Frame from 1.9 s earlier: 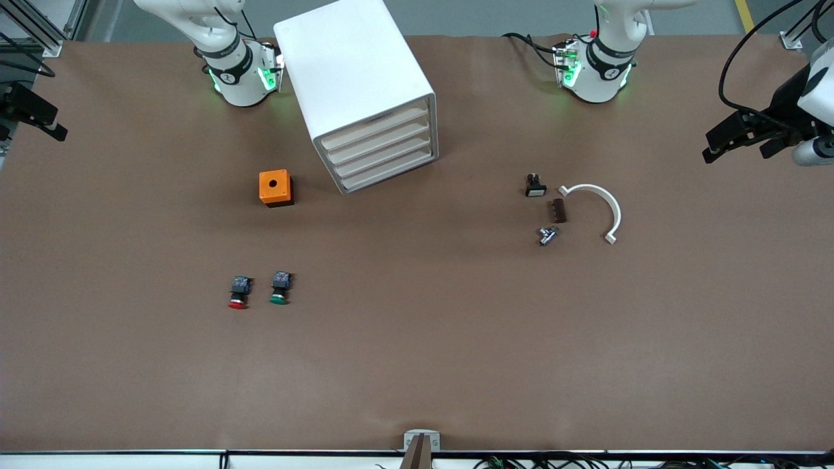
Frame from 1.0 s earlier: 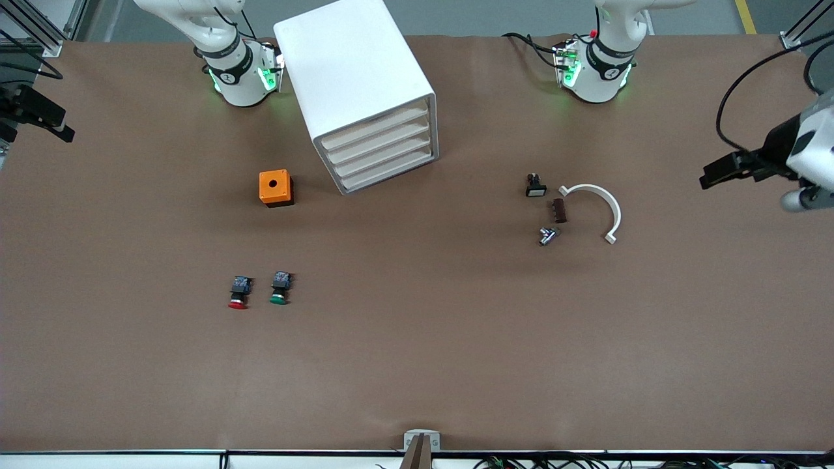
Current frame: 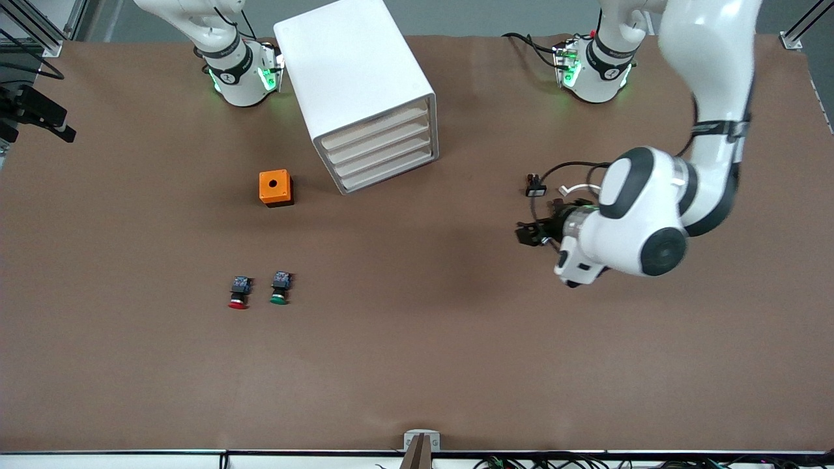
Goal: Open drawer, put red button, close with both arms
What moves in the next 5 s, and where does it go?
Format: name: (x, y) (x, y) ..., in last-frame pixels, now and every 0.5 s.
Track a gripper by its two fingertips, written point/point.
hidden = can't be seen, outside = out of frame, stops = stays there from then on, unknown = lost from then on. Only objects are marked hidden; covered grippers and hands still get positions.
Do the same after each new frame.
white drawer: (361, 99) (361, 99) (361, 99) (361, 99) (361, 99) (361, 99) (361, 99) (361, 99) (370, 119) (380, 139) (389, 159)
robot's left gripper: (516, 226)/(550, 207) (444, 217)/(465, 185) (427, 194)/(435, 163) (417, 174)/(419, 156) (406, 153)/(407, 139) (399, 134)/(399, 125) (400, 122)/(400, 120) (401, 124)/(401, 122) (412, 147)/(412, 145) (426, 169)/(426, 168) (430, 179)/(430, 172)
robot's right gripper: (19, 138)/(72, 138) (19, 138)/(72, 138) (18, 139)/(72, 139) (18, 140)/(72, 140) (22, 144)/(75, 144) (26, 145)/(79, 145) (31, 146)/(84, 145) (35, 150)/(90, 148) (59, 181)/(110, 179) (61, 199)/(110, 199) (68, 205)/(114, 205)

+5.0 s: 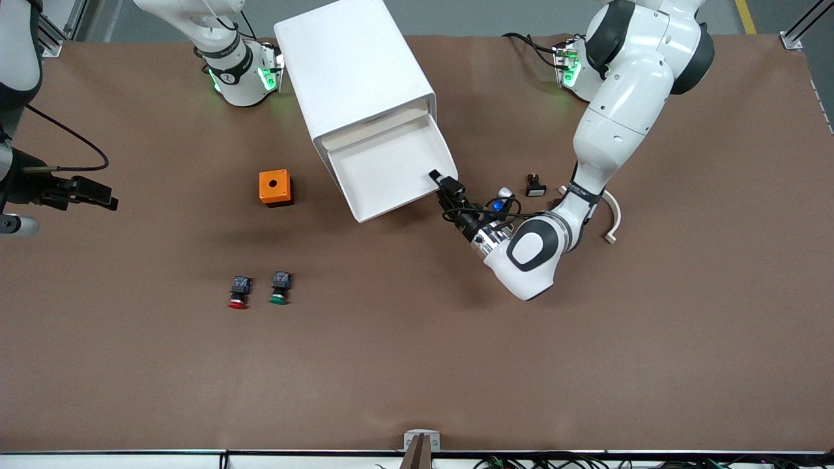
robot's left gripper: (431, 180)/(431, 172) (437, 215)/(452, 186) (458, 246)/(480, 216) (477, 277)/(500, 250) (485, 294)/(510, 268) (485, 295)/(510, 269) (493, 298)/(520, 273) (490, 307)/(519, 284) stops
robot's right gripper: (68, 205)/(114, 205) (92, 225)/(135, 226) (148, 251)/(187, 254) (169, 264)/(207, 268) (185, 275)/(221, 280) (205, 280)/(239, 287) (220, 278)/(252, 285) (224, 277)/(256, 285) (227, 278)/(257, 286) (235, 280)/(254, 285) (238, 281)/(252, 284)

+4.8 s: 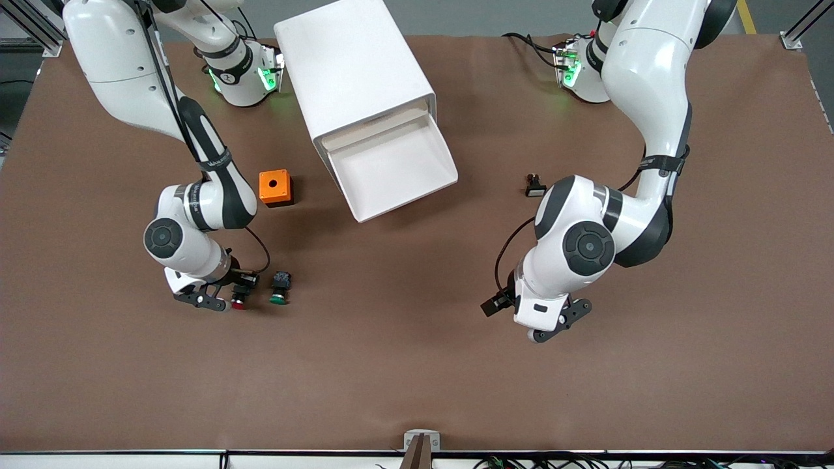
red push button: (240, 292) (238, 291) (226, 284) (216, 276) (218, 259) (243, 234) (283, 217) (322, 199) (357, 186) (380, 183) (390, 182)
robot's left gripper: (490, 308)/(523, 287) (490, 307)/(523, 287) (490, 307)/(523, 286) (495, 308)/(527, 287) (495, 307)/(527, 287) (493, 306)/(526, 286) (493, 306)/(525, 286) (493, 306)/(525, 286) (492, 306)/(525, 285) (486, 302)/(518, 283) (473, 294)/(506, 274)
robot's right gripper: (238, 281)/(252, 284) (237, 280)/(251, 284) (228, 277)/(243, 281) (215, 260)/(230, 265) (221, 240)/(236, 248) (248, 211)/(263, 220) (291, 188)/(305, 200) (331, 176)/(343, 189) (370, 170)/(381, 183) (391, 170)/(401, 183) (401, 171)/(410, 184)

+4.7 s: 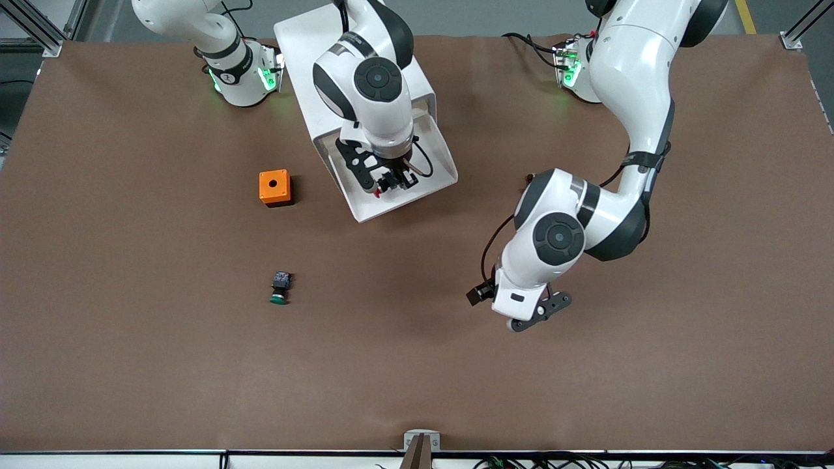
white drawer: (390, 160) (390, 160) (390, 160) (390, 160) (390, 160) (390, 160) (390, 160) (390, 160) (386, 153) (377, 135) (370, 118)
robot's left gripper: (478, 298)/(512, 280) (470, 292)/(502, 271) (460, 285)/(491, 264) (455, 278)/(487, 258) (455, 278)/(487, 257) (445, 267)/(477, 248) (431, 248)/(464, 231) (411, 227)/(444, 212) (395, 210)/(429, 196) (379, 190)/(412, 176) (369, 174)/(400, 159)
robot's right gripper: (394, 170)/(403, 183) (403, 172)/(412, 185) (406, 171)/(414, 184) (408, 169)/(416, 183) (405, 161)/(424, 191) (379, 168)/(406, 194) (319, 181)/(354, 202) (240, 188)/(282, 204) (160, 195)/(206, 202) (86, 190)/(134, 191) (75, 190)/(125, 191)

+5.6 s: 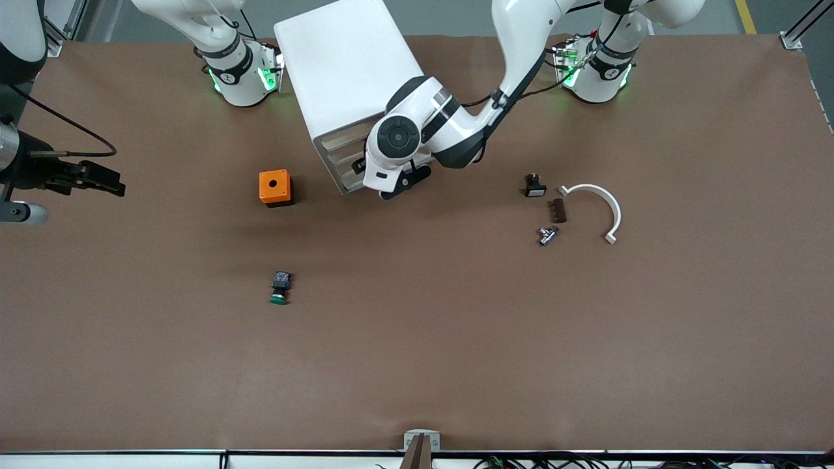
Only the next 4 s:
robot's left gripper: (364, 164)/(394, 147) (363, 179)/(393, 160) (405, 213)/(441, 197) (554, 195)/(599, 195) (667, 195)/(715, 197) (692, 198)/(742, 198) (696, 206)/(746, 205) (709, 204)/(762, 203) (722, 200)/(776, 199)
robot's right gripper: (72, 190)/(122, 191) (72, 190)/(122, 191) (73, 190)/(123, 191) (63, 191)/(114, 192) (54, 187)/(106, 188) (62, 181)/(113, 182) (50, 169)/(101, 172) (45, 155)/(96, 158) (26, 138)/(80, 141)

